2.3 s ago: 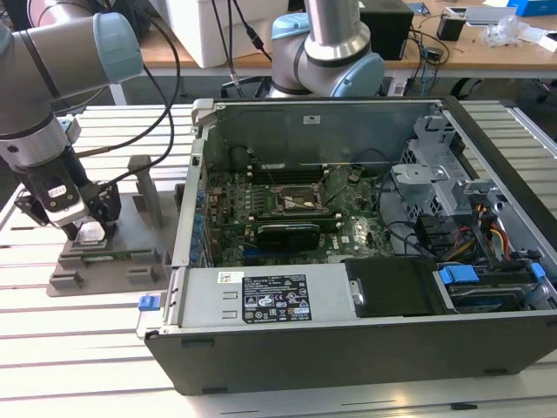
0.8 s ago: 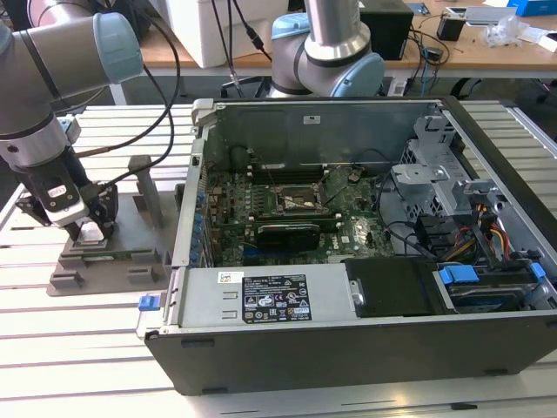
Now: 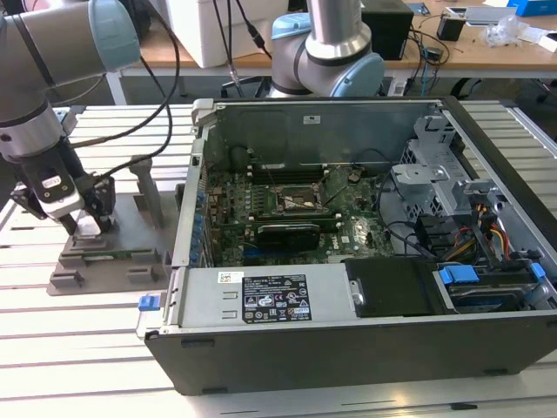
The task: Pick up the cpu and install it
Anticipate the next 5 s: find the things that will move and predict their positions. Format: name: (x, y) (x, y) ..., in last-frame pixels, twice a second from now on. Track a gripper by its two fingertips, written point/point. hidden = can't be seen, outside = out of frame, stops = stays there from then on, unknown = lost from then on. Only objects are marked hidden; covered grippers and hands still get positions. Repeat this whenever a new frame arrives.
silver square CPU: (88, 227) (77, 206) (72, 198) (69, 192) (63, 182) (58, 173) (54, 165) (51, 158) (47, 152) (44, 146) (43, 143)
gripper: (102, 228)/(74, 230) (93, 204)/(63, 206) (90, 198)/(59, 200) (87, 192)/(55, 194) (82, 183)/(50, 185) (78, 174)/(45, 176) (75, 167)/(41, 169) (72, 162)/(38, 164) (69, 156)/(34, 157) (66, 149)/(31, 151) (64, 145)/(29, 147)

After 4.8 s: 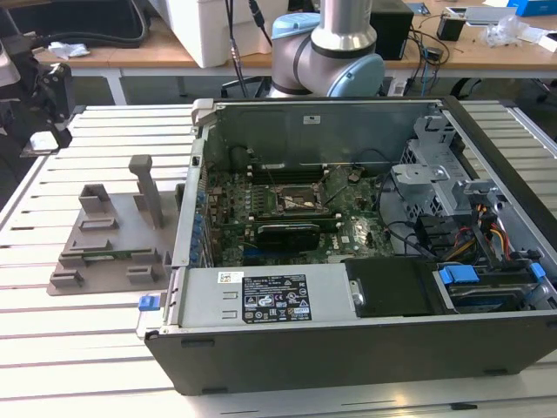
silver square CPU: (43, 143) (45, 143) (61, 142) (87, 141) (105, 141) (123, 140) (140, 140) (156, 139) (172, 139) (188, 138) (202, 138)
gripper: (65, 145)/(29, 147) (65, 145)/(29, 147) (77, 145)/(42, 147) (106, 144)/(71, 146) (126, 144)/(91, 146) (140, 144)/(105, 145) (159, 143)/(125, 145) (180, 143)/(146, 144) (199, 142)/(165, 144) (209, 141)/(176, 143) (222, 140)/(189, 142)

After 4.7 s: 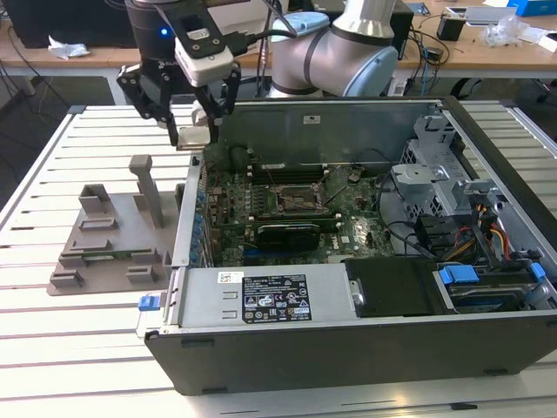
silver square CPU: (194, 138) (208, 138) (221, 138) (235, 138) (249, 138) (258, 142) (268, 145) (277, 149) (286, 153) (289, 155) (291, 157)
gripper: (213, 141)/(179, 142) (227, 140)/(194, 141) (240, 139)/(207, 141) (253, 139)/(220, 141) (264, 141)/(232, 142) (276, 143)/(244, 144) (285, 146)/(254, 147) (295, 151)/(265, 152) (301, 156)/(272, 158) (304, 160)/(275, 161) (306, 166)/(277, 167)

